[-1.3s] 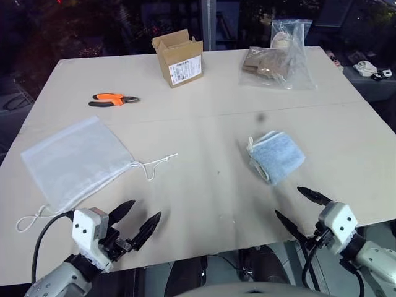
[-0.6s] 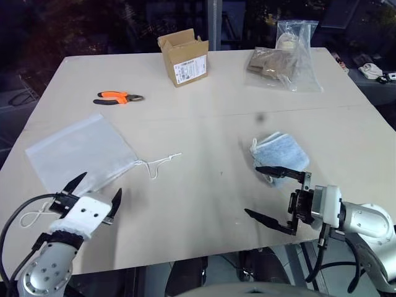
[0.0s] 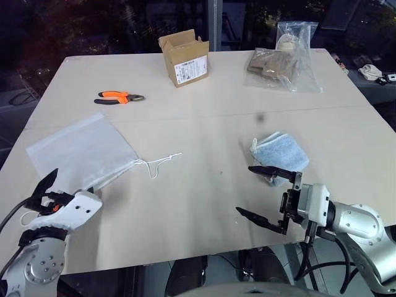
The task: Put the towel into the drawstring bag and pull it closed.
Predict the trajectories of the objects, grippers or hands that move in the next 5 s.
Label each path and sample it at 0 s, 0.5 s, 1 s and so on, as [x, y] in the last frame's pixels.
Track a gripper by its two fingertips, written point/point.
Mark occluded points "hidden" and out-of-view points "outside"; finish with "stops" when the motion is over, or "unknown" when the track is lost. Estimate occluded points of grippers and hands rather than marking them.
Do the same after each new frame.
translucent white drawstring bag: [82, 161] [115, 155] [148, 150] [175, 145] [184, 137] [193, 129] [190, 126] [182, 129] [180, 129] [169, 124] [159, 122]
light blue towel: [280, 158] [275, 157] [271, 156] [264, 154] [243, 157] [223, 161] [218, 156] [216, 150] [215, 147] [203, 136] [189, 130]
left gripper: [58, 168]/[93, 187] [108, 161]/[131, 174] [158, 154]/[169, 161] [198, 148]/[199, 151] [206, 144]/[207, 146] [215, 139]/[216, 141] [217, 139]/[217, 141] [217, 144]/[217, 147] [216, 146]/[215, 149] [211, 150]/[211, 153] [205, 150]/[206, 153]
right gripper: [248, 168]/[236, 207] [263, 161]/[249, 190] [278, 155]/[263, 172] [286, 148]/[271, 157] [262, 152]/[250, 160] [238, 155]/[230, 163] [233, 151]/[226, 158] [233, 146]/[227, 151] [227, 149]/[218, 160] [213, 147]/[205, 157] [204, 141]/[197, 151]

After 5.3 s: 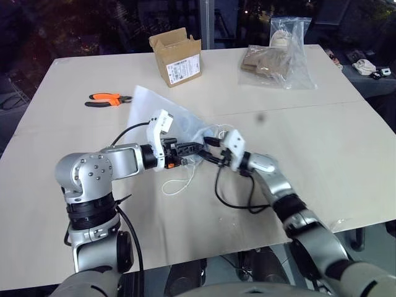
translucent white drawstring bag: [165, 126] [164, 127] [164, 128] [165, 128] [173, 121] [184, 102] [182, 100] [159, 97] [157, 99] [163, 109] [165, 112]
light blue towel: [188, 134] [187, 135] [185, 136] [186, 137] [192, 130] [185, 109] [184, 112] [168, 105] [168, 104] [171, 114] [171, 116]
left gripper: [203, 145]/[203, 148] [188, 147]/[191, 151] [174, 149]/[180, 155] [167, 154]/[176, 162] [175, 157]/[186, 166] [133, 102]/[136, 105] [109, 50]/[113, 52] [90, 55]/[95, 57] [107, 50]/[111, 52] [128, 50]/[132, 52] [137, 52]/[141, 54]
right gripper: [204, 139]/[196, 150] [213, 136]/[208, 145] [223, 134]/[219, 139] [231, 133]/[229, 136] [236, 131]/[234, 133] [255, 78]/[253, 81] [290, 24]/[286, 28] [324, 51]/[320, 59] [246, 71]/[229, 87] [192, 60]/[175, 75] [183, 86]/[167, 102]

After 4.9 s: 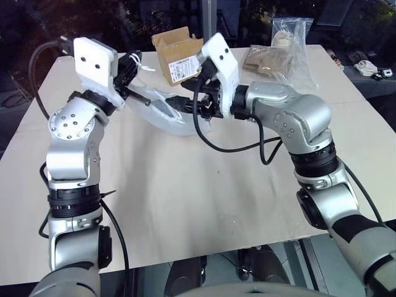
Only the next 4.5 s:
translucent white drawstring bag: [165, 111] [165, 113] [166, 114] [167, 114] [175, 114] [198, 110] [193, 84] [199, 102] [203, 128] [207, 153]
light blue towel: [171, 116] [171, 116] [170, 117] [171, 117] [180, 118] [203, 115] [196, 91] [202, 105] [205, 128] [209, 151]
left gripper: [137, 51]/[140, 53] [138, 54]/[141, 56] [138, 57]/[142, 59] [139, 54]/[143, 56] [138, 55]/[143, 57] [124, 63]/[128, 65] [92, 82]/[95, 84] [103, 105]/[112, 110] [117, 139]/[132, 148] [132, 173]/[152, 186]
right gripper: [181, 84]/[165, 100] [191, 96]/[177, 112] [201, 109]/[189, 125] [194, 132]/[186, 146] [191, 133]/[189, 136] [250, 45]/[248, 48] [372, 0]/[369, 1] [355, 46]/[347, 53] [326, 104]/[313, 119] [298, 161]/[280, 184]

